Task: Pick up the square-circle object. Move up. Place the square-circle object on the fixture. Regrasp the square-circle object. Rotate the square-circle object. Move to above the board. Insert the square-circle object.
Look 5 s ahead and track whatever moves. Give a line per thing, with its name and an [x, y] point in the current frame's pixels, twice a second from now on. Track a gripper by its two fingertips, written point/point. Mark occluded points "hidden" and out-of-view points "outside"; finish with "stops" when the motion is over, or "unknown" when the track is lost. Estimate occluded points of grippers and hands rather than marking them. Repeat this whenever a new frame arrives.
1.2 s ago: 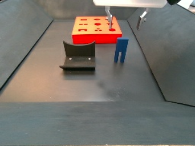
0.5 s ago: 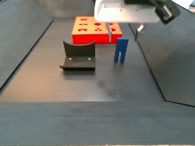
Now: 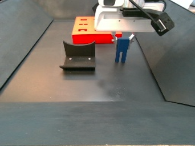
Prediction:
blue two-pronged square-circle peg: [122, 50] [125, 35] [128, 20] [130, 6] [127, 0] hidden hidden hidden [109, 2] [109, 5] [110, 8]
gripper: [116, 48]/[126, 48] [118, 34]/[128, 35] [122, 17]/[132, 17] outside outside outside outside outside outside [105, 4]/[112, 3] [106, 6]/[113, 6]

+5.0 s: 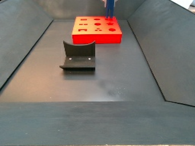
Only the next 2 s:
blue two-pronged square-circle peg: [110, 8] [108, 9] [107, 10] [108, 12] [109, 14]
gripper: [106, 6]/[113, 6] [104, 7]/[110, 7] [103, 7]/[110, 7] [106, 12]/[113, 12] [105, 14]/[112, 13]

